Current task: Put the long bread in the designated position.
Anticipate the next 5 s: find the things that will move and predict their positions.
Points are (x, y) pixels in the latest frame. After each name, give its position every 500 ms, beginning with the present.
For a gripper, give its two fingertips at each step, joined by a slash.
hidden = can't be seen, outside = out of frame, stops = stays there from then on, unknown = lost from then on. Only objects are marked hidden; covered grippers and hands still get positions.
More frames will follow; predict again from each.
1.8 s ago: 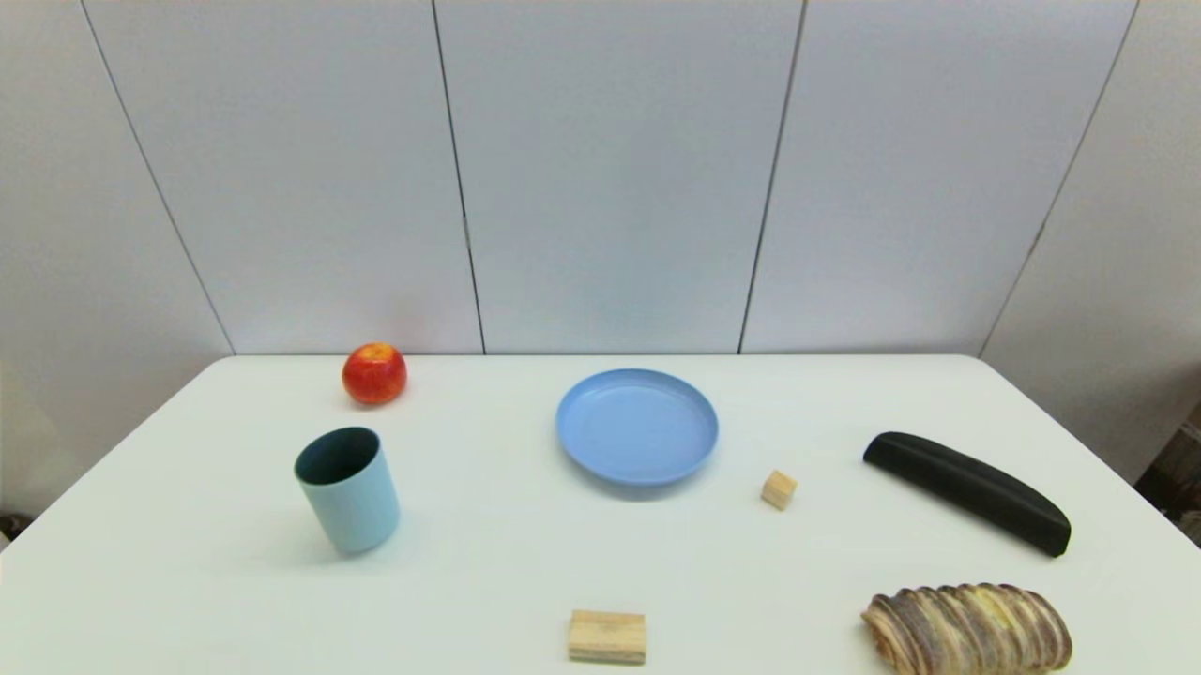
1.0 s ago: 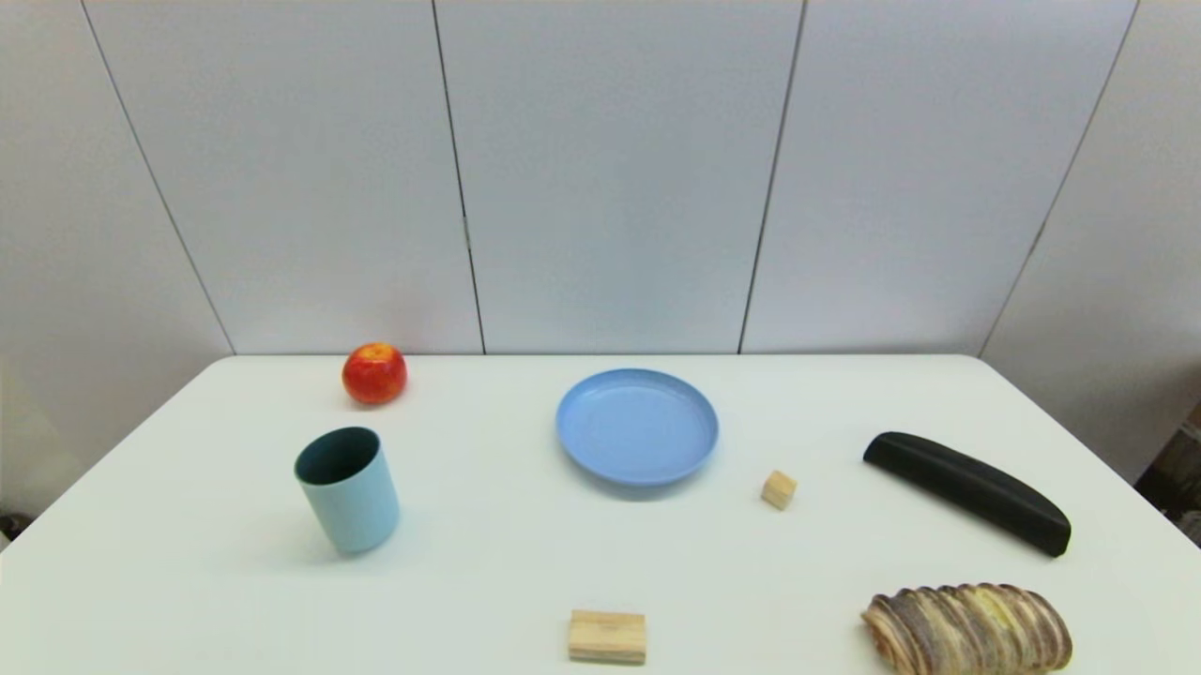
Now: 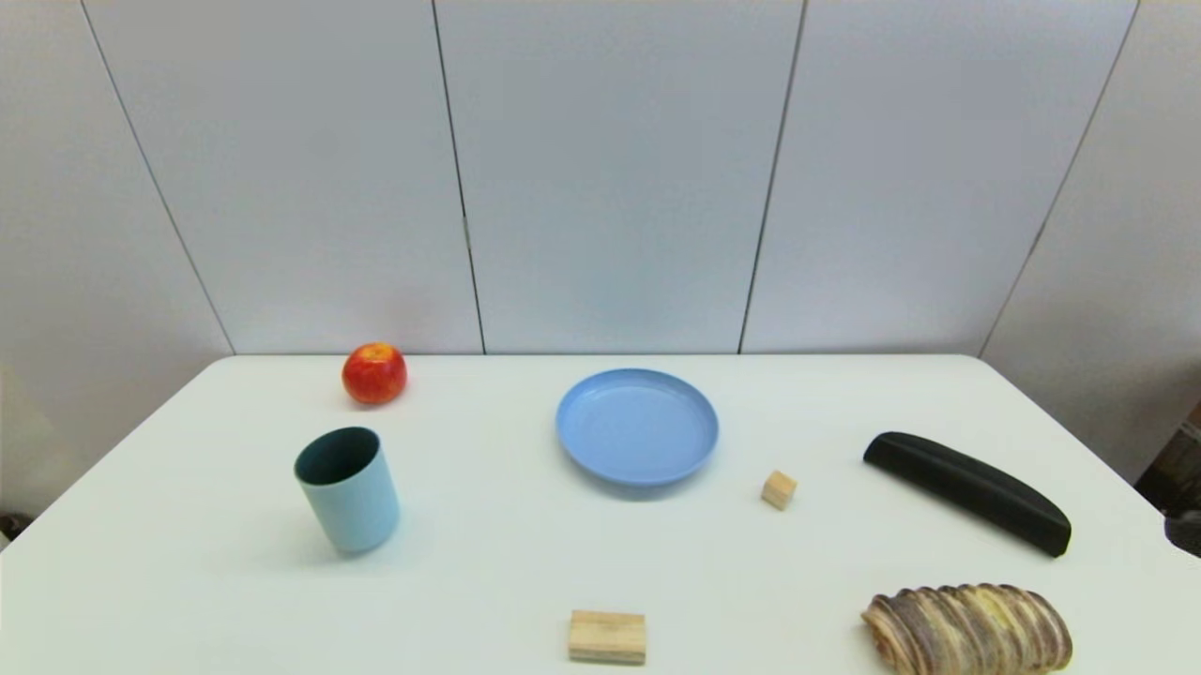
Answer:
robot's right gripper: (1161, 538)/outside (1099, 634)/(1116, 512) outside/(1007, 550) outside/(980, 548) (1022, 653)/(935, 534) (1020, 666)/(932, 546) (1025, 647)/(937, 527) outside/(950, 559) outside/(929, 569) outside/(930, 586) (954, 620)/(950, 614)

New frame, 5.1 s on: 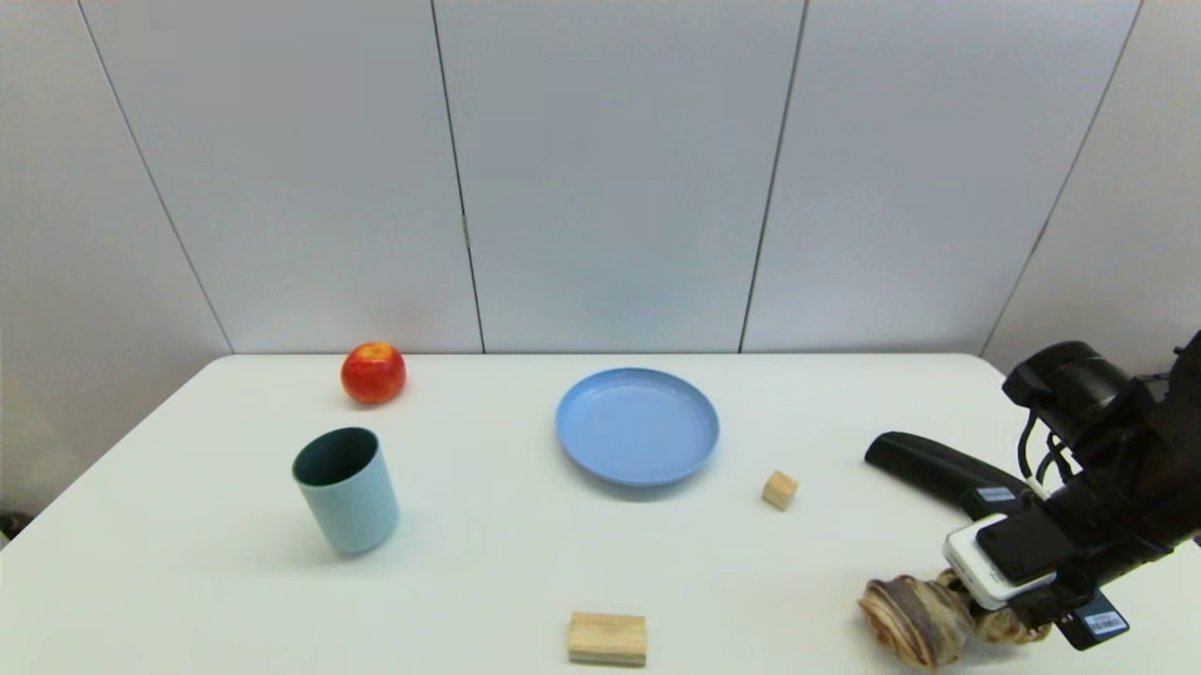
long striped bread: (953, 615) (901, 534) (762, 422) (687, 356) (648, 319) (633, 322) (627, 334) (625, 339) (625, 341) (625, 347) (623, 354)
robot's right gripper: (951, 613)/(948, 608) (902, 535)/(899, 530) (762, 419)/(760, 415) (690, 357)/(689, 353) (650, 321)/(650, 317) (636, 325)/(637, 322) (634, 336)/(634, 333) (633, 339)/(633, 336) (634, 340)/(634, 337) (634, 351)/(635, 329) (631, 363)/(634, 313)

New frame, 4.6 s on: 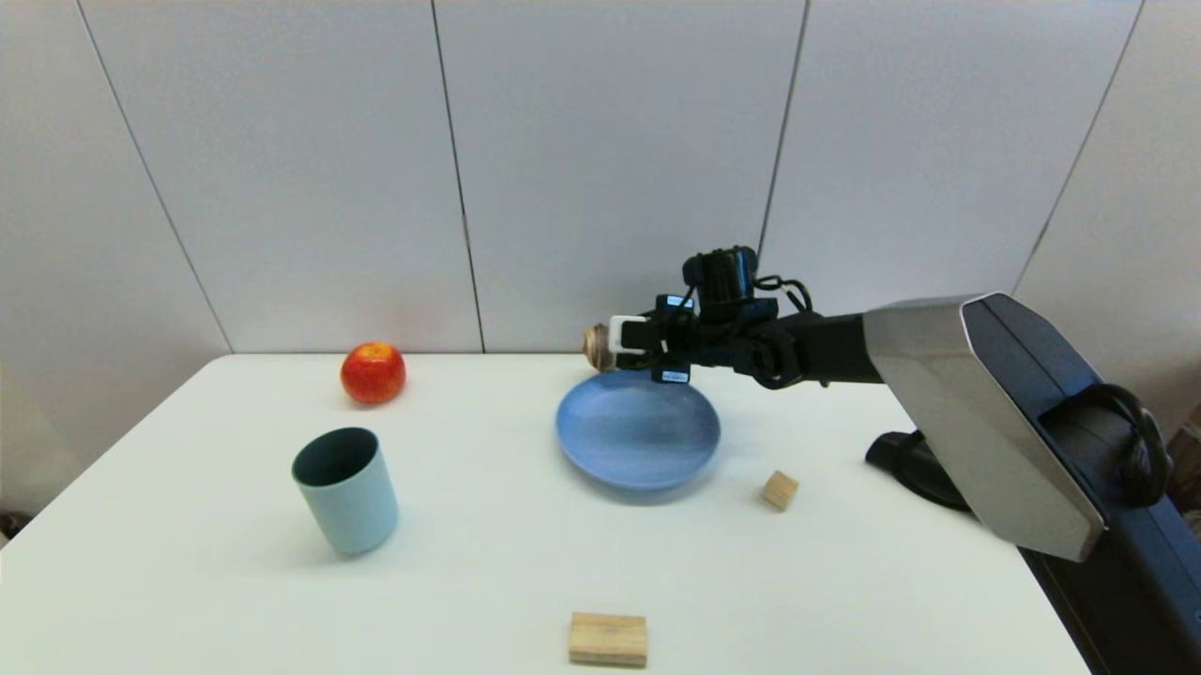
robot's right gripper: (634, 355)/(635, 325) (630, 364)/(633, 311) (632, 356)/(635, 293) (658, 335)/(665, 262) (737, 336)/(769, 257) (917, 380)/(983, 298) (1117, 443)/outside outside outside outside outside

